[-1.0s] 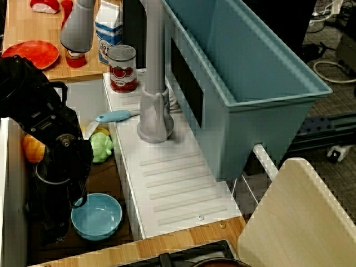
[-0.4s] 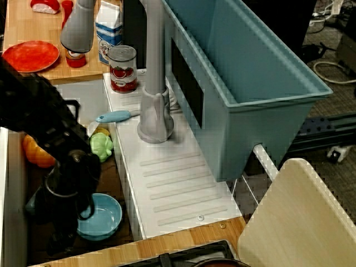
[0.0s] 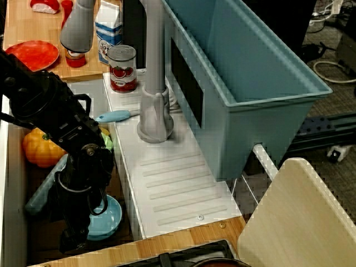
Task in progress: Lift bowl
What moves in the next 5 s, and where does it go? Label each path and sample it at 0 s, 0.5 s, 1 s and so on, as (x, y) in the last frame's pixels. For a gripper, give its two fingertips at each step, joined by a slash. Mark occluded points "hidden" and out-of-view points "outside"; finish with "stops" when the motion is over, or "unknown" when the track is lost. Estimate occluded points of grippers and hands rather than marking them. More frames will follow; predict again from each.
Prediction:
blue bowl: (97, 216) (97, 216) (97, 216) (97, 216) (96, 217) (95, 219) (88, 221) (81, 220) (78, 220) (71, 218) (62, 203)
black robot gripper: (73, 251)/(67, 216) (78, 247)/(71, 213) (88, 242)/(81, 209) (91, 246)/(84, 212) (95, 249)/(88, 217) (101, 248)/(94, 220) (98, 247)/(93, 227) (94, 245)/(90, 235) (91, 244)/(88, 237) (85, 243)/(82, 236) (76, 229)/(74, 222)

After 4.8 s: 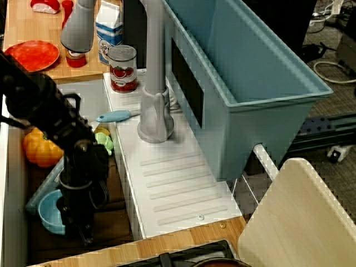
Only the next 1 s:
blue bowl: (65, 211) (58, 191) (52, 170)
black robot gripper: (80, 239)/(77, 231) (72, 215)/(69, 207) (64, 191)/(61, 183)

